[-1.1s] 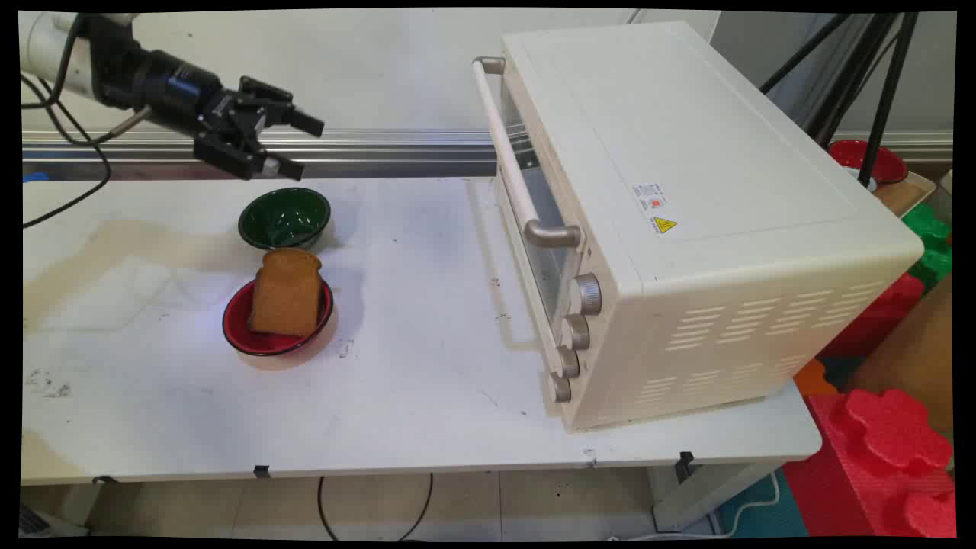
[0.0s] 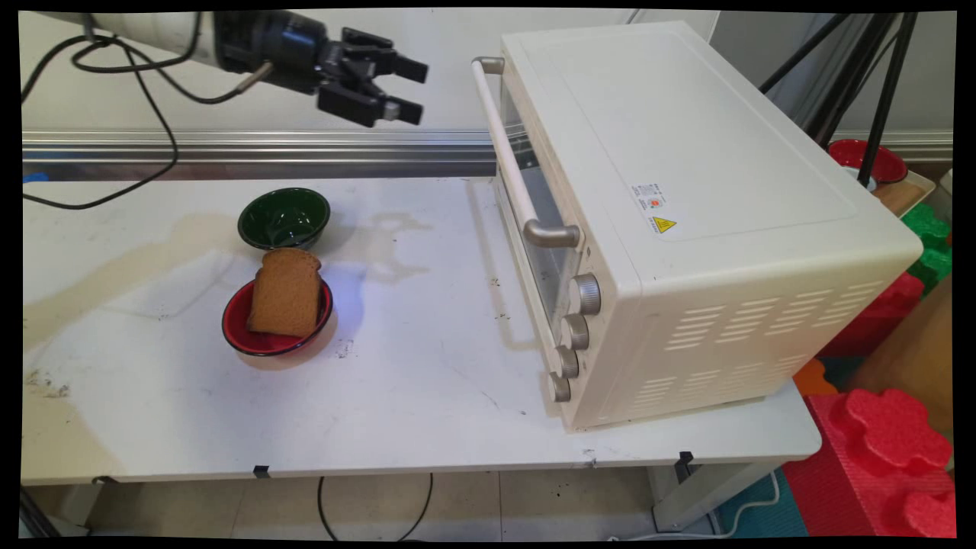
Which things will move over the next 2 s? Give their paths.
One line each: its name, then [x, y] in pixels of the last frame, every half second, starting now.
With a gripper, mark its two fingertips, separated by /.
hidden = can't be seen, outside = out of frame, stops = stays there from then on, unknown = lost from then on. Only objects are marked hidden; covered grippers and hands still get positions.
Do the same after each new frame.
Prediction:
toaster oven door with handle: [529, 212] [529, 212] [529, 212] [526, 212] [507, 216]
black robot gripper: [425, 73]/[419, 114] [464, 93]/[456, 118] [502, 112]/[493, 121] [514, 125]/[503, 129] [490, 141]/[480, 144]

